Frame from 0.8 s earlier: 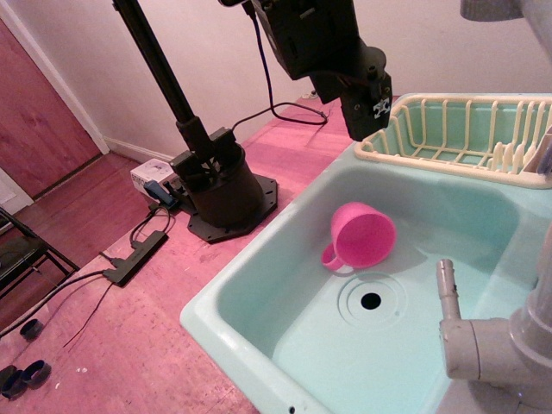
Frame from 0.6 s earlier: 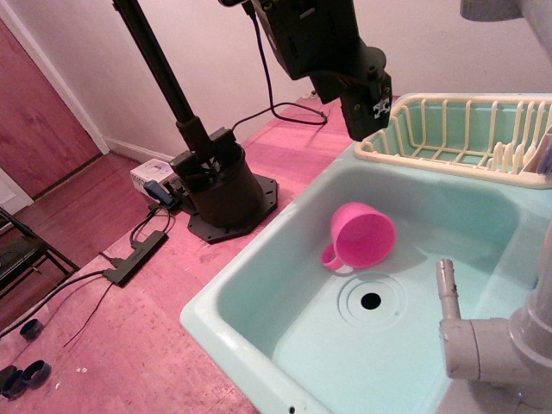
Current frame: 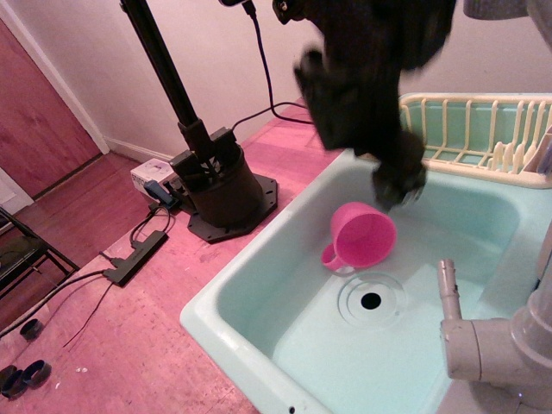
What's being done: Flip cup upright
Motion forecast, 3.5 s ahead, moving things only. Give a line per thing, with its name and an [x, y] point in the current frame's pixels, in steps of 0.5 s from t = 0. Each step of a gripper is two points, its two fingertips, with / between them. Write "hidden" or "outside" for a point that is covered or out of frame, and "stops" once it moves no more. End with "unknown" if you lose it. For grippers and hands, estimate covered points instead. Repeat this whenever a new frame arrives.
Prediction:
pink plastic cup: [361, 236] [361, 236] [361, 236] [359, 237] [350, 239] [350, 240] [351, 248] [351, 255]
black robot gripper: [386, 210]/[412, 198] [347, 244]/[369, 233] [376, 261]/[399, 250] [382, 264]/[405, 253] [354, 243]/[374, 232] [345, 247]/[363, 236] [348, 251]/[361, 241] [352, 254]/[358, 247]

